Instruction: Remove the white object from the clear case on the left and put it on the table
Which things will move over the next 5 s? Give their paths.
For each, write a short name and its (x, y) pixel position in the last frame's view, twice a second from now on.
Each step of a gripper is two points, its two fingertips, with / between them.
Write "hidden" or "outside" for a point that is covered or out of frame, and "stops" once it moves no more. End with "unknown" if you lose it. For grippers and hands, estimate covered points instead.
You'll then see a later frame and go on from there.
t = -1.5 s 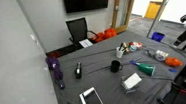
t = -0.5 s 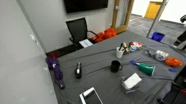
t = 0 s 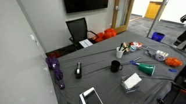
gripper: (185, 39)/(176, 45) (185, 39)/(175, 44) (185, 43)/(173, 46) (178, 47)/(166, 47) (171, 49)/(159, 48) (159, 52)/(149, 51) (156, 55)/(147, 54) (154, 55)/(145, 55) (146, 63)/(140, 63) (143, 72)/(137, 72) (142, 77)/(136, 76)

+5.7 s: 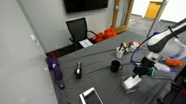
flat white rectangular object: (133, 81) (131, 81) (131, 81) (132, 79) (135, 74) (137, 62) (136, 53) (131, 46) (124, 45) (118, 47) (114, 49)
gripper: (138, 78)/(133, 78) (134, 78)/(133, 78) (134, 78)/(133, 78) (135, 75)/(134, 75) (138, 71)/(137, 70) (141, 58)/(141, 58) (140, 50)/(140, 49) (137, 43)/(136, 43) (128, 43)/(128, 43) (122, 45)/(121, 45) (116, 49)/(115, 48)

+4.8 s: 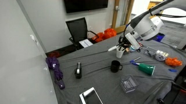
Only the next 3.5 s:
flat white rectangular object: (114, 48) (114, 51) (113, 54) (113, 57) (113, 60) (113, 62) stops
gripper: (118, 47)/(118, 46) (114, 50)/(114, 50) (114, 55)/(112, 53) (116, 56)/(111, 51) (116, 57)/(110, 52) (119, 57)/(113, 52) (128, 58)/(120, 54) (136, 59)/(128, 57)

